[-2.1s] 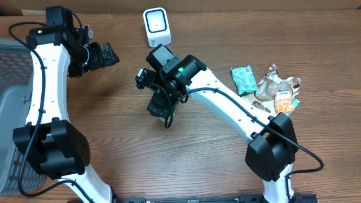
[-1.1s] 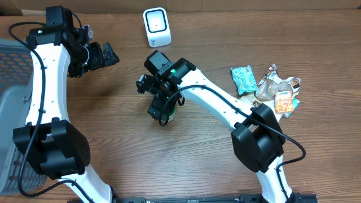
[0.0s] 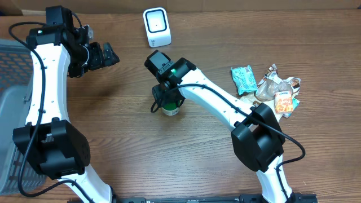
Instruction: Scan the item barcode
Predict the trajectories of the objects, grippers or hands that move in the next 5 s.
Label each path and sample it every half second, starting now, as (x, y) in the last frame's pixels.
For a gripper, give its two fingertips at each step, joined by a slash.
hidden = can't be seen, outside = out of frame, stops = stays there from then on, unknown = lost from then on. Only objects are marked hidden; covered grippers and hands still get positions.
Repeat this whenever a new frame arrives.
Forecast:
white jar with green lid: (170, 103) (170, 102) (170, 101) (170, 101) (171, 101) (172, 101) (176, 98) (178, 96) stops
robot's right gripper: (162, 100)/(179, 95) (162, 88)/(184, 98) (176, 76)/(202, 71) (166, 104)/(182, 85) (166, 112)/(179, 91) (166, 106)/(176, 93) (169, 99)/(183, 93) (172, 91)/(189, 97) (174, 82)/(198, 82) (168, 93)/(187, 80) (172, 96)/(187, 87)

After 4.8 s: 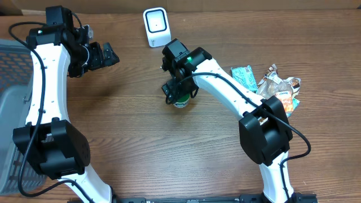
white jar with green lid: (180, 96) (179, 96) (176, 91) (180, 66) (183, 64) hidden hidden (150, 1) (152, 3) (157, 4) (159, 6)
robot's right gripper: (171, 98)/(189, 87) (173, 96)/(186, 88) (167, 88)/(180, 83) (194, 52)/(196, 52) (197, 50)/(199, 49) (171, 70)/(181, 61) (164, 42)/(173, 29) (149, 11)/outside (151, 23)/(154, 8) (157, 18)/(159, 3) (158, 22)/(159, 7)

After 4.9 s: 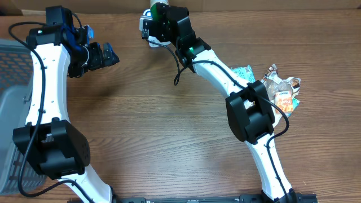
white jar with green lid: (159, 6) hidden hidden (219, 88) (235, 91) stops
robot's right gripper: (158, 21)/(159, 7) (159, 33)/(163, 18) (178, 72)/(187, 58) (216, 83)/(227, 76) (227, 89)/(247, 80) (231, 75)/(255, 66) (248, 91)/(278, 80) (248, 79)/(279, 67) (261, 65)/(300, 49) (250, 113)/(283, 100) (244, 121)/(274, 110)

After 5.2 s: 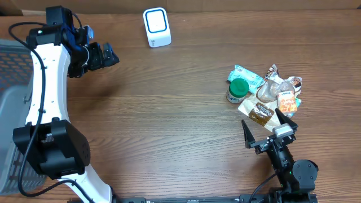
robot's left gripper: (89, 70)/(114, 61) (89, 70)/(114, 61) (89, 70)/(114, 61) (103, 56)/(133, 53) (96, 58)/(132, 60) (94, 57)/(131, 62) (101, 92)/(135, 99) (104, 113)/(135, 119) (105, 116)/(136, 122) stops

